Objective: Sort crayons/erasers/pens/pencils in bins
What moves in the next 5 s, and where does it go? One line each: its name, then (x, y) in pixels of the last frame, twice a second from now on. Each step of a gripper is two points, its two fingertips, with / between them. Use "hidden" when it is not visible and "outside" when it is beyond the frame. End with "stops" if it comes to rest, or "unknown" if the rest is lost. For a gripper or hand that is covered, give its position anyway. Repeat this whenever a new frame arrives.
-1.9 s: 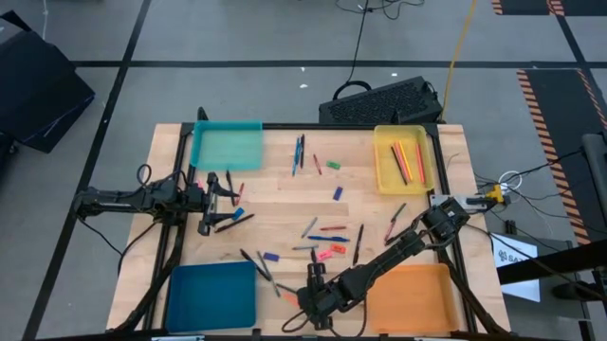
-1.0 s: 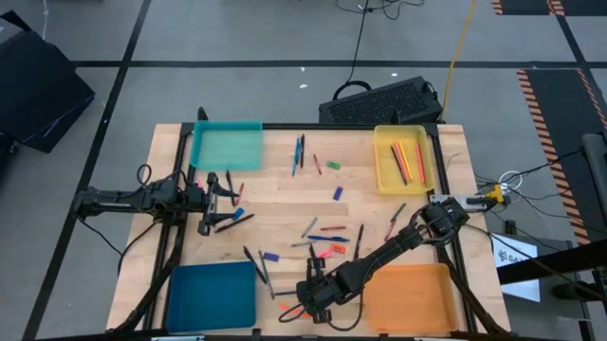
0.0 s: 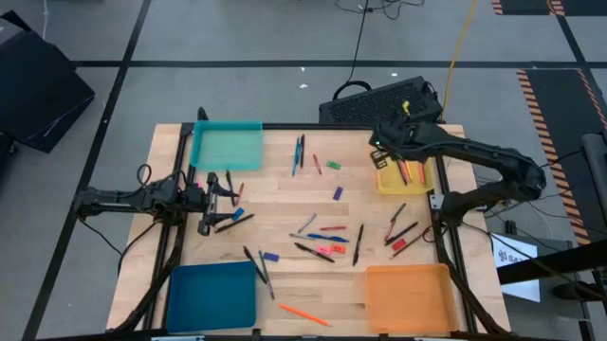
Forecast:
black pencil: (389, 152) (388, 159) (382, 164) stops
orange pencil: (303, 314) (303, 314) (303, 314) (303, 314) (303, 314) (303, 314) (303, 314) (305, 313) (307, 311) (308, 309) (316, 300)
robot's right gripper: (395, 147)/(396, 147) (398, 162)/(402, 160) (376, 163)/(382, 159) (366, 167)/(372, 163) (358, 154)/(362, 149) (318, 154)/(322, 148) (289, 205)/(292, 196) (297, 290)/(296, 278) (298, 321)/(294, 309) (312, 307)/(309, 299) (318, 295)/(317, 292)

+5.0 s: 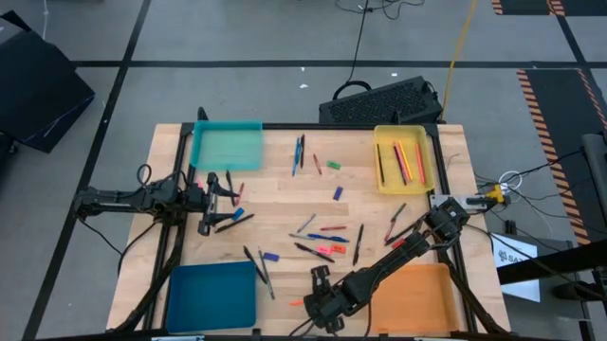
orange pencil: (316, 300) (309, 281) (348, 197) (390, 167) (397, 166) (396, 169) stops
robot's right gripper: (318, 295)/(317, 292) (311, 281)/(310, 280) (342, 190)/(342, 189) (403, 156)/(404, 156) (401, 162)/(406, 159) (389, 159)/(397, 152) (345, 213)/(347, 200) (342, 247)/(339, 233) (417, 241)/(411, 228) (423, 242)/(419, 232) (416, 240)/(415, 235)

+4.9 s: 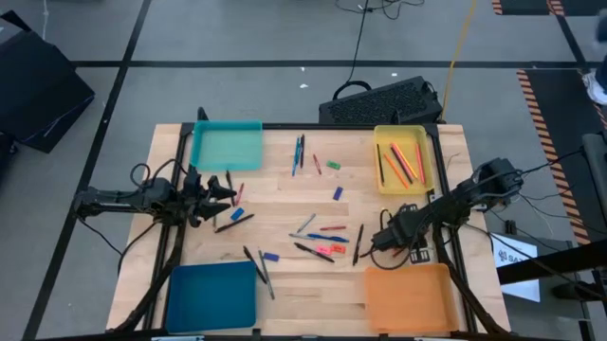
brown pencil: (410, 243) hidden hidden (398, 163) (396, 159) (395, 162) stops
gray pencil: (215, 209) (215, 209) (215, 209) (215, 209) (215, 209) (215, 209) (215, 209) (216, 211) (217, 213) (219, 216) (223, 219)
robot's left gripper: (238, 195)/(231, 206) (238, 189)/(233, 201) (237, 183)/(234, 195) (235, 176)/(234, 187) (245, 180)/(249, 191) (235, 192)/(245, 202) (212, 201)/(227, 207) (211, 192)/(219, 194) (214, 198)/(219, 198) (218, 200)/(219, 200) (238, 192)/(239, 192)
robot's right gripper: (417, 241)/(416, 235) (415, 237)/(415, 236) (396, 244)/(396, 242) (398, 169)/(398, 168) (401, 166)/(403, 164) (393, 162)/(400, 157) (370, 175)/(375, 168) (365, 191)/(367, 186) (365, 197)/(367, 191) (363, 196)/(365, 191) (358, 195)/(360, 189)

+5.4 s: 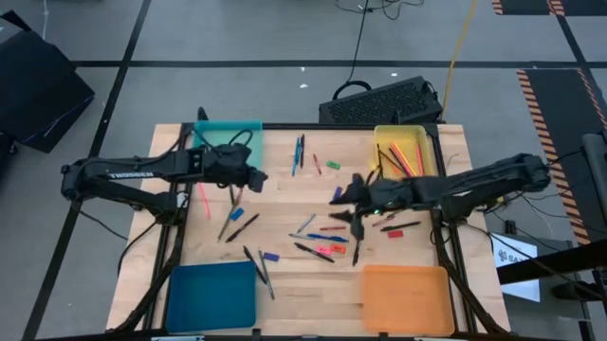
gray pencil: (228, 221) (228, 221) (226, 221) hidden hidden hidden (231, 217) (233, 215) stops
red pen: (240, 194) (240, 194) (241, 194) (249, 195) (261, 196) (273, 197) (282, 198) (289, 199) (296, 200) (301, 200) (304, 201)
robot's left gripper: (266, 177)/(266, 177) (234, 202)/(240, 206) (226, 207)/(234, 210) (229, 207)/(234, 209) (233, 208)/(234, 208) (258, 204)/(258, 204) (239, 202)/(244, 205) (235, 206)/(241, 211) (234, 208)/(239, 214) (235, 208)/(239, 211) (239, 204)/(240, 205)
robot's right gripper: (328, 216)/(328, 205) (326, 232)/(327, 219) (326, 233)/(328, 222) (329, 241)/(330, 231) (331, 238)/(332, 229) (331, 230)/(332, 219) stops

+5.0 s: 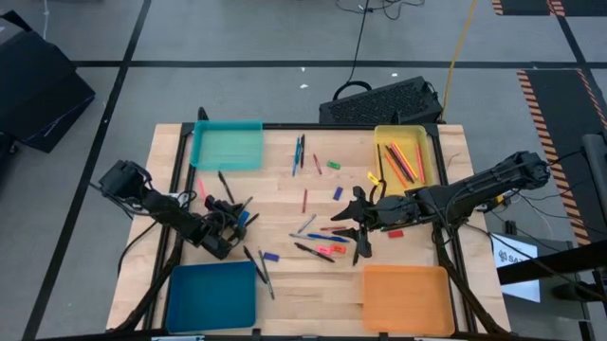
gray pencil: (237, 212) (239, 211) (241, 210) (243, 210) (245, 210) (245, 210) (245, 210) (245, 210) (250, 205) (260, 195) (275, 184)
robot's left gripper: (239, 204)/(240, 205) (244, 206)/(245, 206) (267, 202)/(267, 202) (256, 193)/(260, 200) (251, 192)/(256, 199) (255, 192)/(261, 199) (259, 196)/(265, 202) (261, 201)/(261, 201) (267, 195)/(268, 196) (294, 172)/(295, 174) (303, 165)/(303, 167)
robot's right gripper: (331, 232)/(330, 220) (331, 231)/(330, 219) (326, 226)/(326, 213) (324, 229)/(323, 216) (323, 226)/(322, 213) (323, 224)/(322, 211) (323, 224)/(322, 211) (323, 224)/(322, 211) (323, 224)/(323, 211) (315, 218)/(317, 204) (291, 192)/(292, 178)

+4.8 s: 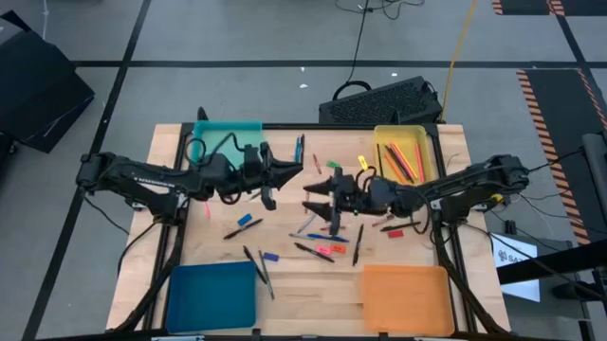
gray pencil: (266, 189) (288, 178) (296, 170) (327, 205) (336, 216) (338, 209) (340, 202) (338, 204) (331, 216) (323, 220) (321, 218)
robot's left gripper: (303, 165)/(303, 166) (305, 168)/(305, 170) (298, 146)/(298, 147) (338, 112)/(338, 112) (334, 115)/(334, 115) (273, 124)/(273, 124) (265, 165)/(266, 166) (273, 179)/(274, 180) (267, 181)/(268, 182) (264, 184)/(266, 187) (265, 185)/(267, 190)
robot's right gripper: (301, 201)/(303, 187) (287, 188)/(286, 175) (294, 183)/(295, 169) (310, 171)/(313, 163) (324, 175)/(329, 165) (336, 210)/(339, 198) (344, 208)/(347, 199) (341, 207)/(343, 202) (332, 221)/(332, 220) (326, 222)/(327, 218) (326, 217)/(326, 214)

